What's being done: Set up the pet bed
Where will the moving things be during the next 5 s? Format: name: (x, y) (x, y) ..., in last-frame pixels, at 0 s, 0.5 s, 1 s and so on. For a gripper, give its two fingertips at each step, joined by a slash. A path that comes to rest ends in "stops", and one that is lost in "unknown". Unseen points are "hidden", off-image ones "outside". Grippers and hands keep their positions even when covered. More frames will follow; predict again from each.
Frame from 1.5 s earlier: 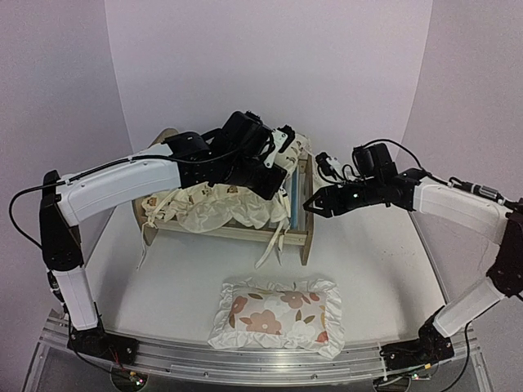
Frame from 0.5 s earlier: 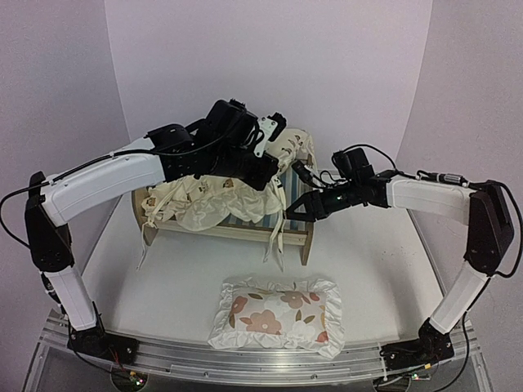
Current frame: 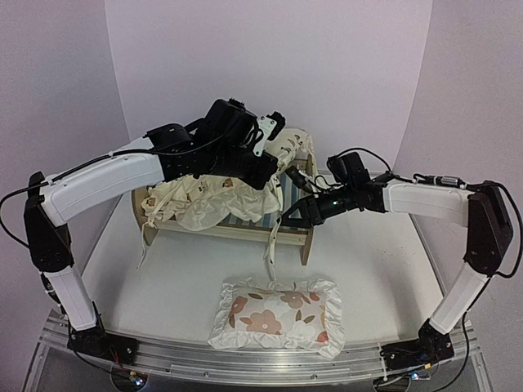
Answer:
cream bear-print cushion with ties: (226, 177) (225, 177) (225, 176) (226, 177) (227, 179) (228, 182) (229, 185) (231, 189) (232, 192) stops
robot's left gripper: (274, 170)/(275, 170) (273, 168)/(274, 169) (274, 168)/(275, 168) (275, 169)/(276, 169) (279, 176)/(280, 176) (284, 183)/(285, 184) (286, 187)/(286, 188) (287, 202)/(289, 203) (277, 200)/(301, 212) (288, 215)/(305, 227) (306, 229)/(322, 240)
robot's right gripper: (278, 223)/(283, 220) (272, 223)/(273, 223) (292, 193)/(292, 193) (305, 187)/(305, 187) (310, 182)/(310, 182) (313, 180)/(313, 180) (308, 200)/(308, 200) (298, 220)/(310, 215) (316, 216)/(336, 211) (334, 261)/(352, 256) (346, 255)/(363, 251)

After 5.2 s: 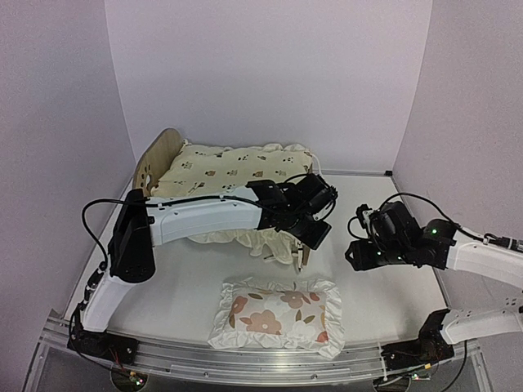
wooden pet bed frame: (226, 197) (228, 194) (231, 189) (233, 187) stops
cream bear-print cushion with ties: (234, 194) (236, 190) (239, 186) (241, 184) (241, 184) (241, 184) (241, 184) (241, 183) stops
robot's left gripper: (306, 228)/(322, 239) (312, 227)/(318, 230) (313, 220)/(317, 221) (314, 219)/(318, 221) (294, 209)/(320, 222) (265, 230)/(285, 244) (247, 250)/(263, 262) (252, 251)/(266, 260) (258, 251)/(259, 251) (261, 226)/(262, 226) (260, 201)/(261, 201)
robot's right gripper: (346, 256)/(363, 252) (347, 255)/(364, 252) (342, 257)/(357, 255) (322, 266)/(335, 263) (310, 261)/(323, 257) (312, 264)/(325, 261) (310, 264)/(323, 261) (312, 263)/(325, 260) (312, 263)/(324, 260) (310, 266)/(322, 262) (293, 253)/(305, 250)

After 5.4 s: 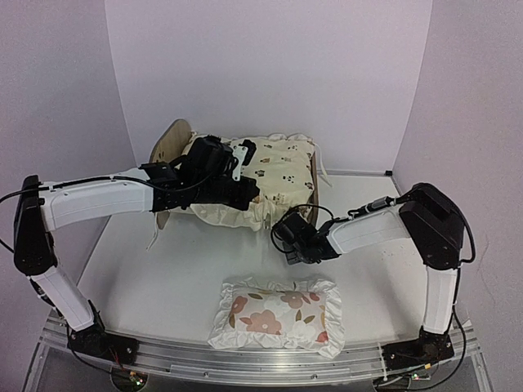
robot's left gripper: (257, 193)/(257, 193) (256, 192)/(257, 192) (256, 192)/(257, 192) (256, 194)/(256, 194) (254, 196)/(254, 196) (251, 197)/(251, 197) (250, 197)/(250, 197) (249, 197)/(250, 197) (247, 203)/(248, 203) (265, 225)/(266, 225) (288, 219)/(290, 219)
robot's right gripper: (294, 247)/(306, 244) (296, 242)/(307, 241) (297, 241)/(307, 241) (305, 244)/(317, 245) (298, 239)/(311, 241) (296, 238)/(308, 240) (302, 237)/(302, 237) (308, 247)/(308, 247) (315, 255)/(315, 255) (322, 254)/(322, 254) (320, 220)/(320, 220)

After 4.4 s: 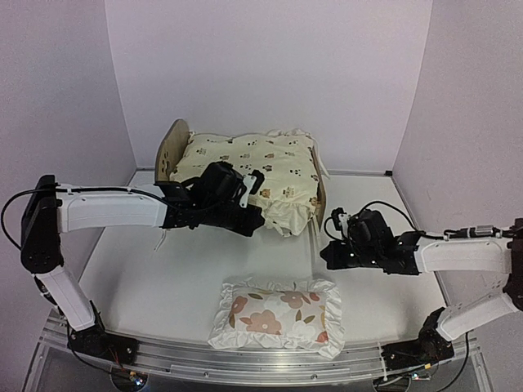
wooden pet bed frame: (239, 180) (239, 180) (239, 180) (239, 180) (239, 180) (239, 180) (239, 180) (239, 180) (239, 180) (238, 187) (237, 195)
cream bear-print cushion with ties: (247, 177) (247, 177) (247, 177) (246, 176) (246, 176) (246, 176) (246, 176) (246, 176) (247, 176) (246, 185) (245, 193)
robot's left gripper: (263, 223)/(263, 223) (288, 219)/(289, 220) (269, 201)/(270, 201) (245, 181)/(247, 181) (245, 181)/(246, 181) (246, 189)/(246, 189) (247, 190)/(248, 190) (249, 191)/(249, 191) (266, 203)/(267, 203) (283, 210)/(284, 210) (300, 215)/(302, 215)
robot's right gripper: (322, 254)/(322, 254) (320, 222)/(320, 222) (310, 253)/(323, 252) (278, 250)/(293, 248) (279, 241)/(293, 239) (283, 239)/(292, 238) (286, 241)/(294, 241) (298, 245)/(298, 245) (321, 252)/(321, 252) (332, 240)/(332, 240) (315, 236)/(315, 236)

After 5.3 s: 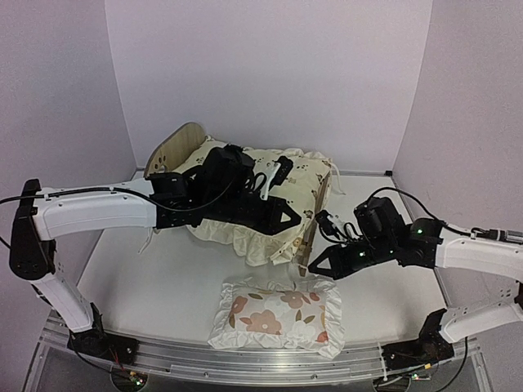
robot's left gripper: (298, 221)/(299, 221) (290, 250)/(291, 250) (280, 289)/(284, 290) (315, 274)/(317, 274) (318, 271)/(321, 271) (312, 275)/(335, 276) (294, 250)/(321, 251) (276, 263)/(295, 266) (294, 272)/(312, 273) (293, 278)/(312, 280) (297, 282)/(314, 283)
robot's right gripper: (310, 269)/(310, 269) (294, 301)/(294, 301) (307, 296)/(307, 296) (313, 309)/(313, 309) (321, 300)/(321, 300) (318, 295)/(318, 295) (318, 298)/(318, 298) (316, 306)/(316, 306) (314, 295)/(314, 295) stops

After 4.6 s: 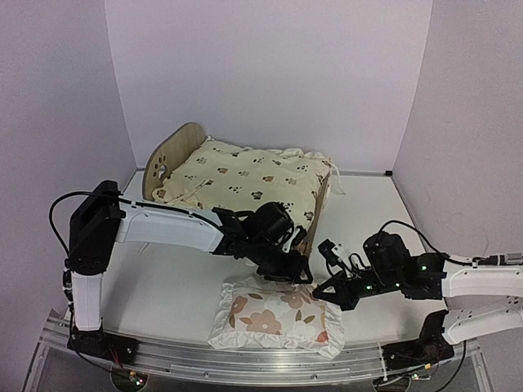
white ruffled floral pillow: (278, 315) (278, 315) (278, 315) (278, 315) (278, 315) (278, 315) (278, 315) (278, 315) (278, 315) (283, 315) (329, 284)
robot's left gripper: (293, 281)/(311, 282) (300, 282)/(314, 284) (307, 283)/(309, 284) (307, 275)/(307, 275) (294, 262)/(295, 263) (275, 249)/(276, 250) (268, 259)/(269, 260) (281, 271)/(288, 274) (239, 261)/(271, 274) (227, 253)/(259, 264) (223, 249)/(254, 258)
robot's right gripper: (314, 294)/(314, 294) (314, 293)/(314, 293) (312, 294)/(315, 291) (315, 282)/(324, 278) (305, 274)/(309, 272) (306, 265)/(312, 263) (304, 260)/(310, 258) (314, 265)/(321, 263) (305, 296)/(330, 291) (311, 310)/(313, 309) (356, 268)/(356, 268)

